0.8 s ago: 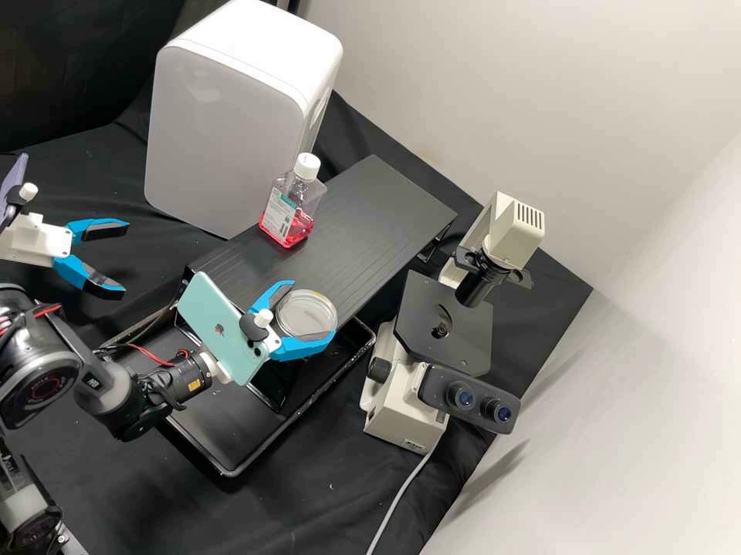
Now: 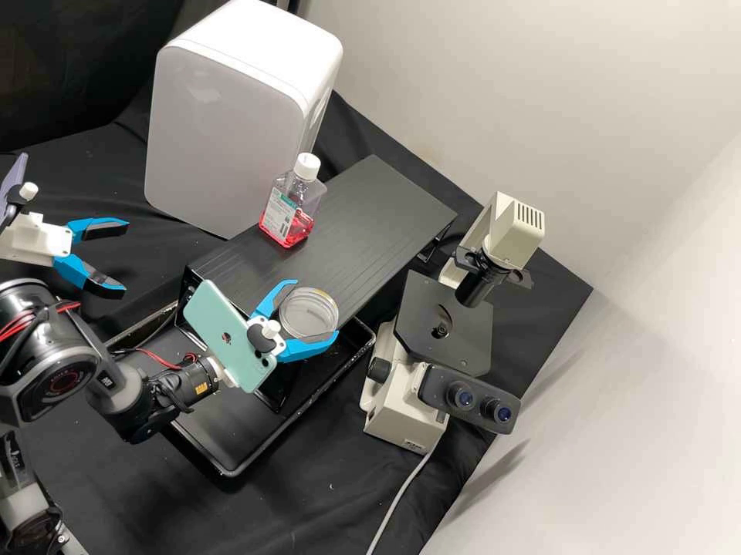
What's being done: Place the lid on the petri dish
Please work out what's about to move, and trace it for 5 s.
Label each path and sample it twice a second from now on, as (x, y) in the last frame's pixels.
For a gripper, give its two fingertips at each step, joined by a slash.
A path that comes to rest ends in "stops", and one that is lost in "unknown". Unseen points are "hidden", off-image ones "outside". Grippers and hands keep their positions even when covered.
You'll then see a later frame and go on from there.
robot's right gripper: (331, 346)/(292, 293) (338, 350)/(298, 295) (334, 351)/(295, 297) (332, 346)/(292, 293) (327, 338)/(283, 291) (330, 347)/(268, 286) (330, 347)/(268, 285) (330, 337)/(286, 292) (331, 339)/(288, 293) (329, 336)/(285, 290) (311, 315)/(263, 273)

